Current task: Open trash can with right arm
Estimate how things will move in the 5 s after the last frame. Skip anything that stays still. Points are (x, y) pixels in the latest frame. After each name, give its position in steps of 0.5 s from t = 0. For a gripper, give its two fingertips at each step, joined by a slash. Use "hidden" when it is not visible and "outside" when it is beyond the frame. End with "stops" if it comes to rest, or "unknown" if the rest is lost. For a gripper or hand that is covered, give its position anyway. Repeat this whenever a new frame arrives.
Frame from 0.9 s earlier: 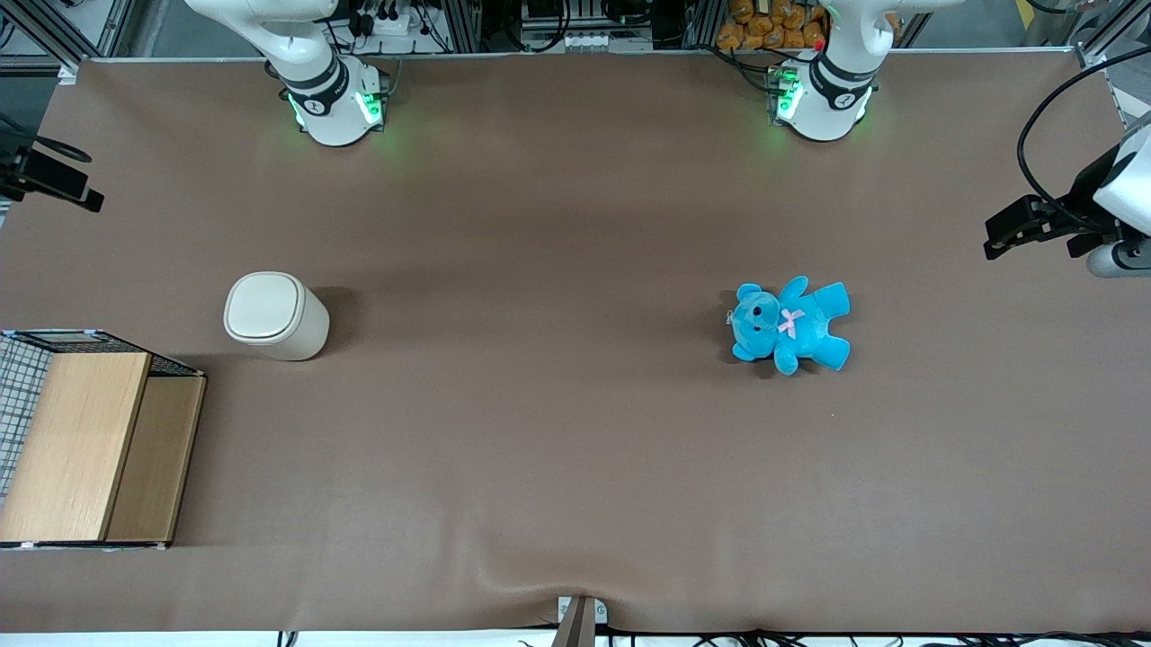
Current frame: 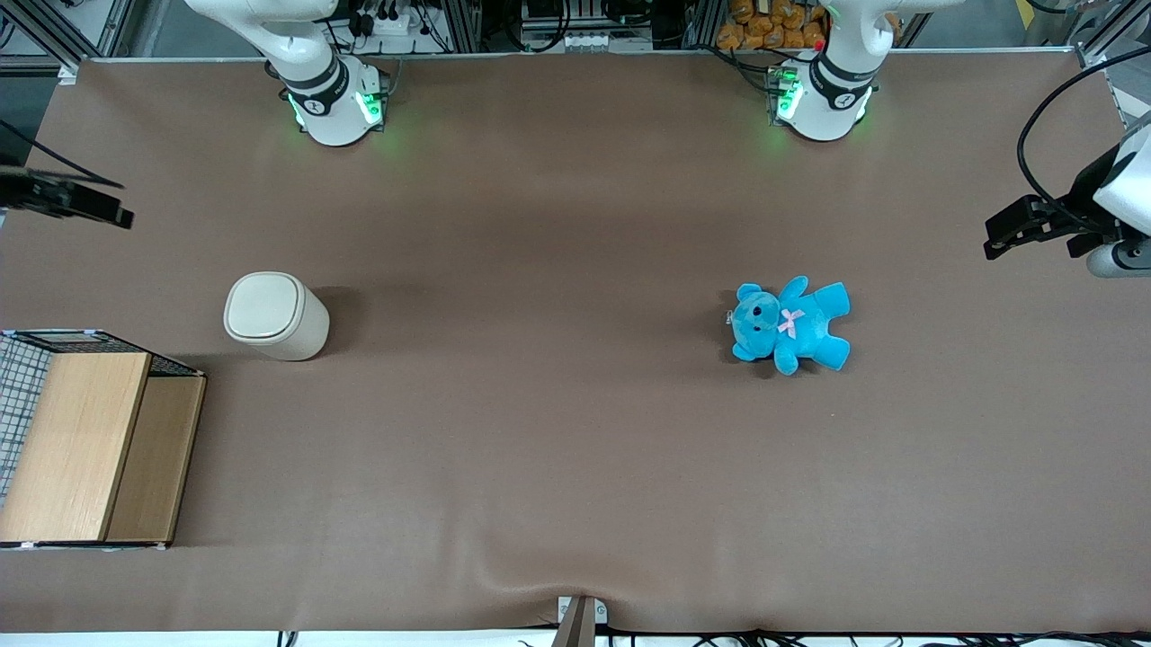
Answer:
gripper: (69, 212)/(131, 221) (173, 253)/(183, 255) (230, 282)/(230, 282) (250, 293)/(251, 294) (256, 298)/(256, 298) (257, 299)/(257, 299) (218, 288)/(224, 289) (118, 261)/(167, 265) (46, 218)/(113, 223) (20, 190)/(90, 201) (19, 188)/(88, 200)

